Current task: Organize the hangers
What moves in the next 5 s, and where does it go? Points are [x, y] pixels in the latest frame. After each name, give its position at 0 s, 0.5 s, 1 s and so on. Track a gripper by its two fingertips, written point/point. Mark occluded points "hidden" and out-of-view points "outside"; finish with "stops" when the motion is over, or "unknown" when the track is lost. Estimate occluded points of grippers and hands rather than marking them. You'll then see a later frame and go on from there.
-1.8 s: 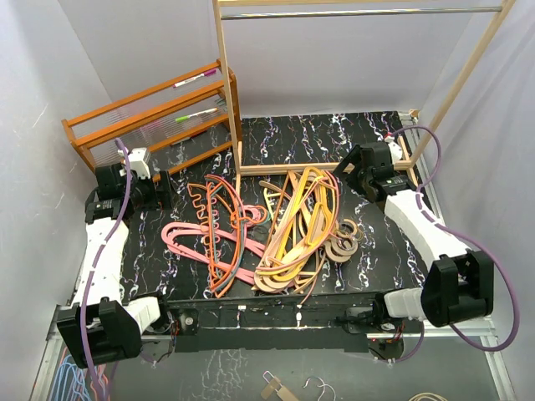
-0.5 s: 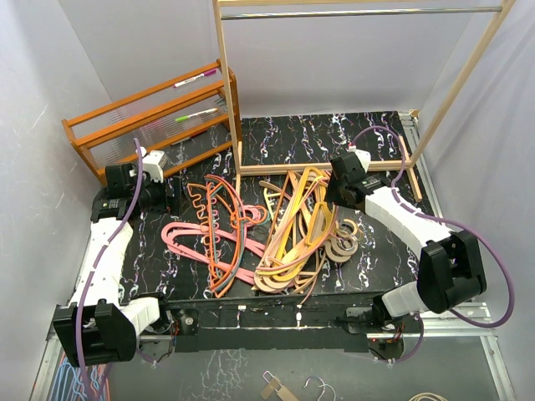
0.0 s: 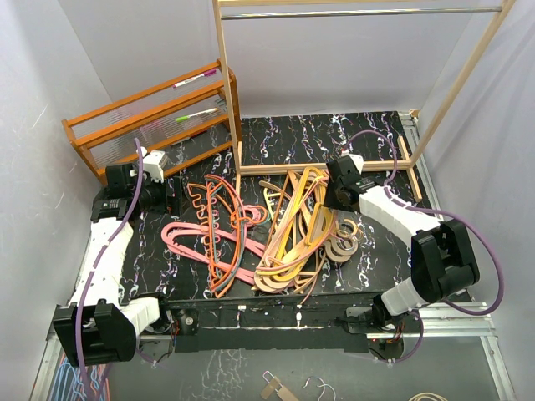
light pink hanger with metal hook: [302, 227] [299, 226] [292, 226] [283, 227] [283, 227] [283, 227] [281, 227] [279, 227] [279, 227] [277, 226] [273, 227]
yellow hanger with metal hook: [299, 230] [297, 228] [291, 228] [282, 230] [282, 230] [282, 230] [279, 229] [277, 229] [277, 229] [276, 230] [277, 234]
golden yellow hangers: [304, 226] [305, 231] [313, 231] [325, 226] [324, 223] stops
beige rounded hangers: [299, 239] [297, 238] [301, 238] [310, 238] stops
left gripper: [177, 217]/[174, 209] [183, 218]/[174, 212] [192, 218]/[175, 216] [202, 216]/[178, 221] [194, 209]/[182, 207] [190, 206]/[181, 203] [189, 209]/[181, 205] [189, 212]/[181, 207] [189, 213]/[181, 208] [189, 213]/[181, 208] [202, 200]/[184, 202]
right gripper: [325, 206]/[333, 210] [313, 199]/[319, 202] [288, 191]/[295, 200] [258, 181]/[269, 201] [297, 215]/[311, 220] [310, 237]/[321, 239] [307, 244]/[320, 246] [304, 248]/[317, 250] [303, 249]/[314, 249] [301, 243]/[309, 244] [305, 239]/[311, 241]

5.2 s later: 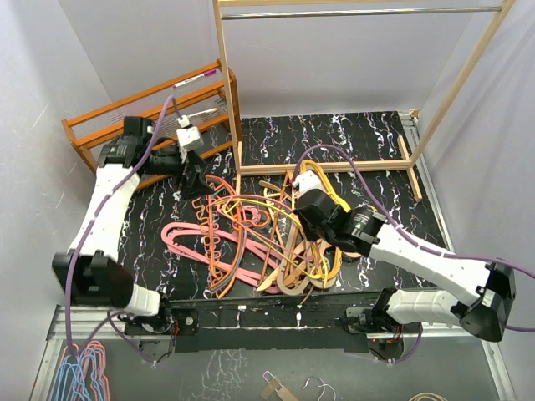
light pink hanger with metal hook: [271, 228] [271, 228] [273, 227] [278, 220] [280, 218] [291, 199] [319, 130] [348, 60] [364, 51] [382, 48] [417, 57]
left gripper: [209, 193]/[186, 199] [245, 205]/[223, 207] [254, 203]/[236, 208] [236, 192]/[231, 193] [225, 187]/[220, 188] [239, 129]/[219, 153] [212, 135]/[197, 150] [184, 143]/[175, 149] [185, 146]/[176, 151] [195, 153]/[183, 159] [241, 180]/[222, 190]
right gripper: [308, 239]/[313, 241] [310, 240]/[316, 242] [309, 240]/[316, 244] [294, 228]/[304, 246] [298, 227]/[314, 246] [310, 210]/[317, 220] [330, 166]/[336, 172] [350, 121]/[355, 123] [369, 104]/[374, 106] [385, 95]/[392, 97] [382, 130]/[402, 135]

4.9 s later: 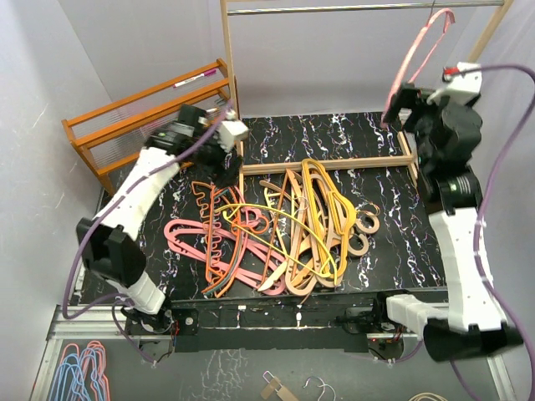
yellow hanger with metal hook: [282, 237] [282, 237] [284, 230] [286, 224] [286, 222] [284, 221] [287, 217] [332, 127] [349, 92] [362, 67] [358, 53]
orange plastic hanger: [227, 233] [227, 233] [229, 234] [235, 236] [239, 237] stops
teal plastic hanger: [228, 239] [228, 239] [230, 240] [238, 244] [242, 248] [241, 249] [246, 247] stops
orange wavy hanger: [218, 236] [218, 236] [220, 236] [228, 240] [235, 241] stops
pink wavy hanger: [227, 231] [227, 231] [228, 232] [235, 237] [241, 240] [242, 241] [246, 240] stops
beige rounded hangers: [321, 234] [321, 234] [322, 234] [325, 233] [328, 232] stops
left gripper: [237, 177]/[219, 187] [262, 195]/[241, 206] [261, 206]/[249, 211] [248, 203]/[243, 204] [243, 198]/[238, 199] [242, 196]/[237, 197] [258, 178]/[236, 188] [231, 166]/[209, 184] [225, 166]/[204, 188] [226, 170]/[207, 193] [227, 173]/[209, 196]
right gripper: [385, 121]/[405, 126] [369, 181]/[388, 187] [356, 210]/[375, 217] [335, 215]/[354, 225] [320, 219]/[335, 229] [314, 223]/[322, 228] [317, 219]/[323, 224] [364, 159]/[369, 162] [371, 124]/[377, 126] [379, 111]/[385, 113] [374, 98]/[380, 101]

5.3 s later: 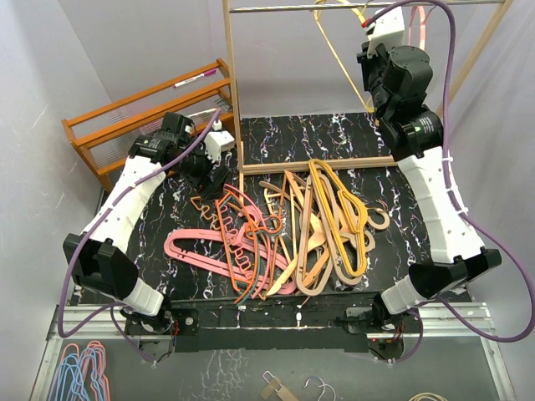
light pink hanger with metal hook: [418, 60] [424, 60] [434, 60] [429, 61] stops
yellow hanger with metal hook: [351, 46] [382, 51] [390, 62] [389, 63] [395, 62] [398, 63] [393, 64] stops
orange plastic hanger: [243, 236] [243, 236] [243, 236] [244, 236] [249, 238] [258, 238] [257, 218] [259, 199] [285, 160] [319, 114] [335, 66]
teal plastic hanger: [247, 246] [247, 246] [247, 246] [247, 246] [251, 245] [259, 241] stops
beige rounded hangers: [332, 231] [332, 231] [332, 231] [332, 231] [336, 231] [344, 231] stops
left gripper: [228, 175]/[210, 199] [234, 183]/[212, 204] [243, 200]/[218, 211] [242, 208]/[225, 209] [239, 211]/[232, 211] [233, 209]/[227, 208] [224, 191]/[218, 191] [216, 175]/[210, 175] [221, 169]/[210, 176] [230, 165]/[212, 181] [235, 192]/[209, 210]
right gripper: [366, 89]/[372, 91] [380, 92]/[389, 94] [361, 129]/[381, 134] [346, 183]/[367, 190] [342, 187]/[364, 196] [327, 193]/[351, 205] [293, 219]/[315, 227] [287, 226]/[300, 231] [309, 202]/[317, 205] [339, 169]/[346, 171] [348, 134]/[354, 137]

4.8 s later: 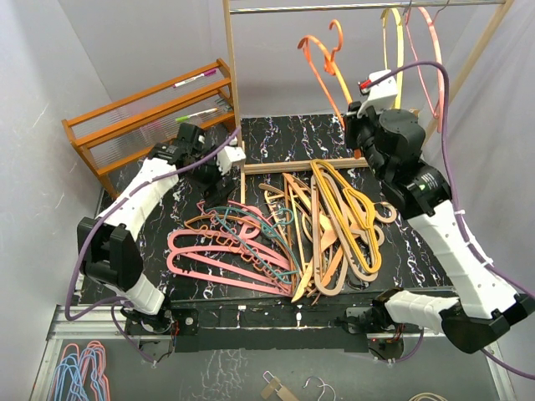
yellow hanger with metal hook: [394, 64] [389, 64] [394, 62] [400, 58] [401, 58] [402, 59] [404, 60] [403, 63] [398, 64] [393, 64] [391, 64]
orange plastic hanger: [332, 84] [344, 50] [364, 48] [382, 52] [383, 50] [378, 52] [384, 55] [378, 57] stops
teal plastic hanger: [259, 240] [259, 240] [259, 240] [259, 240] [259, 240] [260, 241] [264, 244] [260, 233] [256, 217] [252, 218] [250, 227]
pink wavy hanger: [251, 236] [251, 236] [251, 236] [251, 236] [251, 236] [252, 237] [254, 240] [247, 227] [241, 217] [241, 219] [246, 230]
golden yellow hangers: [349, 216] [349, 216] [349, 216] [349, 216] [349, 216] [349, 215] [354, 214] [357, 212] stops
beige rounded hangers: [344, 231] [344, 231] [344, 231] [344, 231] [344, 231] [344, 231] [349, 229] [354, 228] stops
wooden hangers: [308, 237] [308, 237] [308, 237] [308, 237] [308, 237] [308, 237] [313, 236] [317, 236] stops
left gripper: [233, 189]/[210, 207] [239, 196]/[212, 213] [244, 202]/[217, 216] [248, 208]/[220, 219] [253, 211]/[226, 219] [251, 215]/[227, 221] [234, 217]/[229, 218] [223, 204]/[218, 205] [211, 193]/[206, 194] [212, 194]/[200, 200] [227, 202]/[201, 215]
right gripper: [347, 146]/[353, 149] [354, 118]/[360, 121] [364, 109]/[375, 112] [366, 118]/[388, 122] [360, 151]/[383, 154] [357, 154]/[379, 157] [342, 173]/[365, 176] [305, 216]/[330, 222] [287, 235]/[310, 244] [285, 226]/[305, 237] [284, 223]/[302, 235]

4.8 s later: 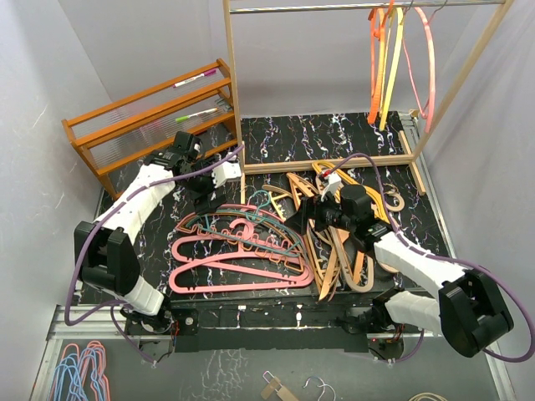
teal plastic hanger: [250, 227] [250, 227] [250, 227] [250, 227] [249, 221] [247, 218] [250, 214] [260, 203] [271, 193] [288, 157] [319, 101]
pink wavy hanger: [246, 230] [246, 230] [246, 230] [246, 230] [246, 228] [240, 223] [238, 221] [244, 226] [249, 230] stops
left gripper: [224, 201]/[199, 215] [232, 203]/[206, 216] [239, 205]/[213, 218] [242, 209]/[216, 221] [224, 213]/[215, 216] [210, 208]/[205, 209] [207, 201]/[199, 203] [216, 195]/[202, 202] [226, 189]/[204, 201] [221, 152]/[197, 174] [205, 106]/[182, 138]
right gripper: [284, 223]/[302, 235] [284, 224]/[302, 235] [284, 225]/[302, 236] [284, 225]/[302, 236] [284, 225]/[301, 236] [283, 223]/[300, 234] [285, 218]/[301, 230] [293, 211]/[306, 222] [300, 205]/[312, 214] [323, 187]/[331, 194] [347, 155]/[353, 158]

